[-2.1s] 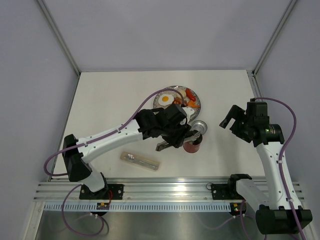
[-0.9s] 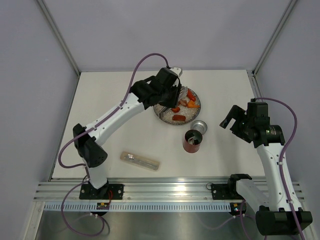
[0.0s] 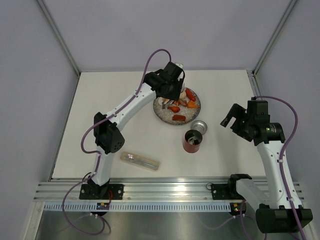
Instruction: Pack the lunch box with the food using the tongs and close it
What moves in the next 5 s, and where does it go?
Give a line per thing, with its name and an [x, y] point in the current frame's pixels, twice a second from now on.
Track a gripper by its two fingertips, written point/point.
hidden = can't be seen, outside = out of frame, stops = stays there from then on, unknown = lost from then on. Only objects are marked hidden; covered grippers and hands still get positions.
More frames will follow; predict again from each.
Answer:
metal tongs: [174, 97] [173, 98] [173, 99] [174, 98] [174, 99] [174, 101] [172, 100] [166, 100] [167, 132] [171, 143] [173, 143]
round cream bun: [182, 94] [182, 94] [182, 94] [182, 94] [182, 93] [182, 93] [179, 91] [179, 86] [189, 120] [193, 134] [195, 135]
robot's left gripper: [167, 96]/[176, 98] [169, 101]/[176, 103] [167, 102]/[174, 104] [169, 99]/[176, 101] [170, 100]/[177, 102] [172, 101]/[175, 102] [169, 99]/[172, 100] [164, 97]/[167, 98] [168, 130]/[170, 133] [171, 141]/[173, 144] [174, 142]/[176, 144]

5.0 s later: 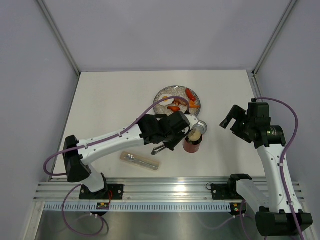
metal tongs: [173, 143] [174, 144] [175, 143] [161, 122] [139, 102] [137, 108] [138, 111] stops
round silver and red lid: [199, 127] [199, 127] [199, 127] [199, 127] [199, 127] [199, 127] [199, 127] [199, 127] [205, 123] [211, 117] [203, 117]
robot's left gripper: [174, 142]/[176, 144] [172, 141]/[177, 147] [173, 139]/[179, 146] [165, 123]/[172, 129] [132, 101]/[141, 101] [128, 103]/[142, 102] [123, 92]/[138, 89] [133, 106]/[149, 105] [134, 105]/[150, 104] [163, 113]/[176, 115] [180, 117]/[192, 118]
robot's right gripper: [221, 124]/[237, 134] [221, 125]/[237, 134] [221, 125]/[237, 134] [221, 125]/[237, 135] [221, 126]/[237, 135] [218, 127]/[233, 137] [211, 125]/[222, 134] [203, 130]/[211, 137] [209, 130]/[209, 130] [215, 122]/[215, 122] [205, 121]/[205, 121]

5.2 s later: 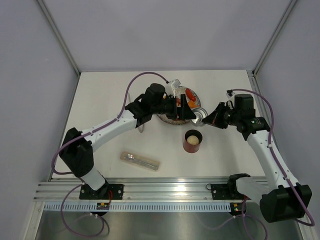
round silver and red lid: [198, 116] [198, 117] [197, 118] [191, 119] [184, 119] hidden hidden hidden [155, 133] [161, 128] [168, 124]
robot's left gripper: [185, 116]/[196, 117] [191, 116]/[196, 116] [193, 116]/[195, 116] [190, 119]/[190, 119] [180, 118]/[181, 118] [150, 109]/[150, 109] [136, 117]/[136, 117] [136, 119]/[137, 119] [143, 124]/[144, 124] [156, 122]/[156, 122] [164, 123]/[164, 123]
robot's right gripper: [204, 121]/[204, 121] [203, 122]/[203, 122] [202, 122]/[202, 122] [200, 119]/[204, 122] [201, 117]/[209, 121] [201, 118]/[210, 122] [202, 118]/[210, 122] [202, 119]/[210, 123] [202, 120]/[210, 124] [198, 123]/[205, 125] [183, 129]/[191, 126]

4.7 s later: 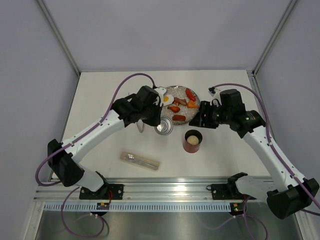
round silver and red lid: [163, 125] [170, 124] [167, 123] [154, 123] hidden hidden hidden hidden hidden [153, 136] [153, 136]
robot's left gripper: [159, 122]/[160, 123] [166, 123]/[166, 123] [167, 123]/[167, 122] [147, 120]/[148, 120] [144, 126]/[145, 127] [147, 128]/[147, 128] [148, 130]/[148, 130] [148, 131]/[150, 133] [150, 133]/[152, 135] [149, 125]/[155, 128] [126, 131]/[134, 130]
robot's right gripper: [190, 123]/[197, 124] [184, 127]/[192, 124] [175, 127]/[183, 126] [182, 121]/[192, 122] [210, 123]/[223, 127] [212, 125]/[225, 130] [212, 125]/[225, 130] [211, 125]/[224, 130] [211, 126]/[224, 130] [211, 124]/[224, 128] [178, 129]/[189, 125]

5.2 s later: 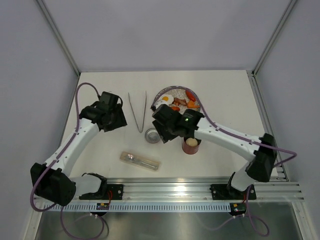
round silver and red lid: [153, 136] hidden hidden hidden hidden [154, 128] [153, 109] [148, 114] [149, 117] stops
robot's left gripper: [115, 128]/[125, 125] [106, 128]/[116, 123] [106, 131]/[116, 127] [107, 132]/[117, 128] [107, 132]/[117, 128] [107, 133]/[116, 129] [120, 131]/[134, 128] [135, 129]/[149, 130] [137, 121]/[151, 123] [142, 119]/[154, 122] [144, 117]/[152, 120]
robot's right gripper: [163, 137]/[172, 132] [145, 146]/[152, 140] [146, 148]/[151, 142] [144, 144]/[150, 139] [148, 142]/[152, 137] [148, 137]/[148, 137] [151, 105]/[151, 105] [147, 106]/[147, 106] [149, 109]/[149, 109] stops

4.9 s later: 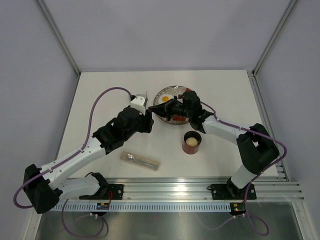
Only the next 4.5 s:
round silver and red lid: [150, 117] [150, 117] [149, 118] [148, 119] [146, 119] hidden hidden hidden hidden [136, 140]
robot's left gripper: [143, 118]/[153, 121] [145, 117]/[152, 119] [144, 117]/[150, 119] [142, 117]/[143, 117] [141, 117]/[142, 117] [133, 120]/[133, 120] [119, 126]/[120, 126] [123, 130]/[124, 130] [126, 131]/[129, 133] [127, 131]/[135, 140]
robot's right gripper: [149, 109]/[149, 109] [150, 109]/[150, 109] [150, 109]/[150, 110] [150, 108]/[150, 113] [159, 104]/[160, 110] [195, 109]/[199, 117] [198, 118]/[203, 126] stops

